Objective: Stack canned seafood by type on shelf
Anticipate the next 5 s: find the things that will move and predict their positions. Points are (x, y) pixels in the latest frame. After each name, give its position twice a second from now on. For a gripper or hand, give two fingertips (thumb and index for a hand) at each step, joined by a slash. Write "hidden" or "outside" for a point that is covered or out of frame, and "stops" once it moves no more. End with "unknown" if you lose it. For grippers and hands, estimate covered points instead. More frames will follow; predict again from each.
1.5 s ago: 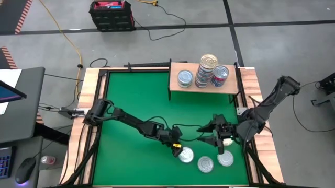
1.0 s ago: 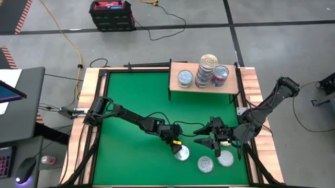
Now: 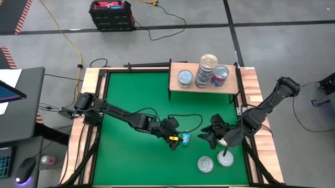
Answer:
blue-label can: (186, 138) (186, 138) (185, 138) (185, 138) hidden hidden hidden hidden (204, 126) (211, 114) (217, 97)
robot's left gripper: (179, 134)/(182, 140) (182, 130)/(189, 139) (178, 127)/(184, 135) (167, 125)/(171, 132) (152, 116)/(154, 122) (148, 114)/(151, 120) (147, 114)/(149, 121) (146, 112)/(149, 118) (148, 103)/(151, 109) (149, 99)/(152, 106) (152, 98)/(155, 105)
robot's right gripper: (198, 137)/(201, 131) (201, 129)/(206, 125) (206, 142)/(206, 133) (197, 149)/(193, 139) (189, 146)/(181, 137) (192, 145)/(184, 137) (192, 141)/(186, 137) (195, 138)/(192, 133) (197, 124)/(196, 120) (209, 113)/(208, 109) (215, 93)/(218, 91)

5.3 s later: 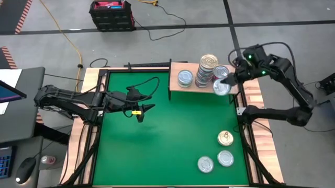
blue-label can: (222, 87) (224, 74) (225, 70) (223, 70) stops
robot's left gripper: (153, 98)/(155, 105) (153, 99)/(155, 106) (153, 99)/(155, 106) (153, 99)/(155, 106) (153, 99)/(155, 106) (153, 99)/(155, 106) (153, 100)/(155, 107) (153, 101)/(156, 107) (158, 101)/(161, 107) (162, 117)/(165, 124) (161, 120)/(163, 127)
robot's right gripper: (220, 83)/(223, 82) (223, 69)/(226, 69) (225, 65)/(228, 66) (222, 64)/(225, 66) (222, 65)/(226, 67) (221, 65)/(226, 67) (223, 64)/(229, 66) (231, 57)/(236, 55) (211, 85)/(211, 76) (190, 117)/(193, 107) (182, 124)/(188, 119)

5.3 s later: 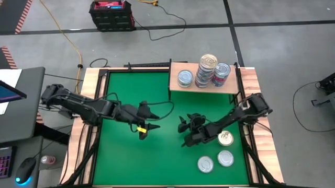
human hand: outside outside outside outside outside outside outside outside (141, 160)/(147, 171) (153, 147)/(158, 162) (158, 150)/(163, 164)
robot's left gripper: (160, 119)/(160, 126) (158, 111)/(158, 118) (155, 105)/(155, 112) (154, 102)/(155, 109) (154, 101)/(155, 108) (154, 101)/(155, 108) (153, 97)/(154, 104) (152, 70)/(155, 75) (161, 54)/(164, 58) (170, 52)/(171, 57) (173, 63)/(172, 68)
robot's right gripper: (180, 116)/(187, 114) (178, 107)/(186, 105) (183, 96)/(191, 96) (187, 90)/(196, 90) (190, 84)/(198, 84) (190, 83)/(198, 83) (183, 94)/(191, 93) (170, 119)/(178, 113) (166, 121)/(173, 114) (168, 110)/(176, 105) (174, 111)/(182, 105)

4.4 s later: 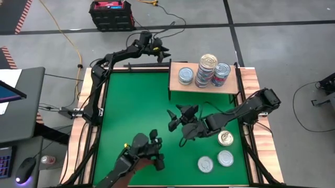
short silver can stack: (186, 76) (187, 79) (187, 82) (188, 84) stops
tall gold-topped can stack: (206, 71) (207, 73) (209, 75) stops
human hand: (152, 146)/(157, 161) (157, 149)/(162, 163) (162, 153)/(167, 165) (165, 151)/(171, 163) (164, 143)/(174, 155) (170, 149)/(180, 161) (175, 153)/(183, 165) (177, 156)/(184, 169) (178, 158)/(181, 171) (179, 158)/(183, 171) (179, 158)/(186, 170)
robot's left gripper: (168, 51)/(170, 55) (172, 61)/(172, 65) (175, 70)/(175, 75) (177, 54)/(178, 60) (177, 50)/(180, 56) (183, 53)/(185, 59) (186, 58)/(187, 64) (189, 66)/(188, 72) (187, 70)/(186, 73) (185, 60)/(186, 62) (187, 59)/(188, 61)
robot's right gripper: (168, 111)/(176, 105) (173, 111)/(181, 105) (179, 106)/(187, 100) stops

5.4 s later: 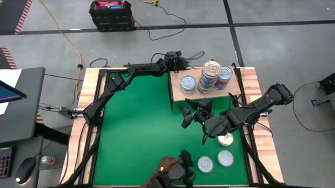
wooden shelf: (205, 85) (203, 91) stops
short silver can stack: (187, 85) (187, 92) stops
tall gold-topped can stack: (209, 77) (209, 83) stops
human hand: (180, 158)/(188, 169) (180, 157)/(187, 168) (176, 156)/(181, 168) (170, 149)/(175, 162) outside outside outside outside outside outside outside
robot's left gripper: (189, 63)/(190, 65) (190, 66)/(190, 67) (187, 65)/(187, 65) (182, 63)/(182, 63) (176, 59)/(176, 59) (167, 72)/(167, 72) (161, 90)/(161, 90) (164, 106)/(166, 110) (172, 116)/(175, 120) (177, 116)/(179, 120) (176, 116)/(176, 116)
robot's right gripper: (178, 104)/(186, 99) (178, 104)/(186, 99) (179, 103)/(187, 98) (188, 105)/(196, 101) (189, 125)/(196, 119) (198, 128)/(204, 123) (203, 124)/(209, 120) (201, 127)/(207, 123) (204, 125)/(211, 118) (211, 125)/(216, 118) (214, 129)/(219, 122)

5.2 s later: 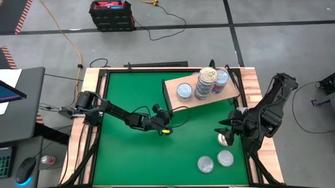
blue-label can: (220, 78) (208, 79) (200, 82) (193, 83) (192, 83) (192, 83) (190, 84) (184, 90) (178, 97) (176, 100) (176, 100)
wooden shelf: (200, 91) (189, 92) (182, 94) (176, 93) (175, 93) (175, 93) (174, 94) (168, 98) (163, 102) (161, 103) (161, 103)
short silver can stack: (184, 91) (172, 92) (164, 95) (157, 94) (155, 93) (155, 93) (154, 93) (149, 95) (143, 96) stops
tall gold-topped can stack: (205, 83) (193, 84) (184, 86) (176, 87) (175, 86) (175, 86) (173, 87) (167, 91) (160, 95) (157, 97) (157, 97)
red-label can: (218, 84) (207, 85) (198, 87) (192, 88) (191, 88) (191, 88) (189, 90) (184, 96) (178, 102) (176, 105) (176, 105)
robot's left gripper: (172, 116)/(172, 116) (161, 115)/(161, 115) (151, 122)/(151, 122) (144, 116)/(145, 117) (140, 113)/(144, 117) (140, 115)/(145, 121) (137, 118)/(142, 124) (134, 122)/(138, 129) (127, 119)/(130, 125) (124, 118)/(127, 124) (125, 115)/(127, 121)
robot's right gripper: (215, 130)/(219, 122) (215, 130)/(219, 122) (214, 122)/(219, 116) (215, 104)/(223, 100) (212, 99)/(220, 95) (208, 96)/(215, 92) (205, 103)/(212, 99) (201, 114)/(207, 110) (187, 128)/(192, 124) (201, 124)/(207, 120) (203, 88)/(211, 86)

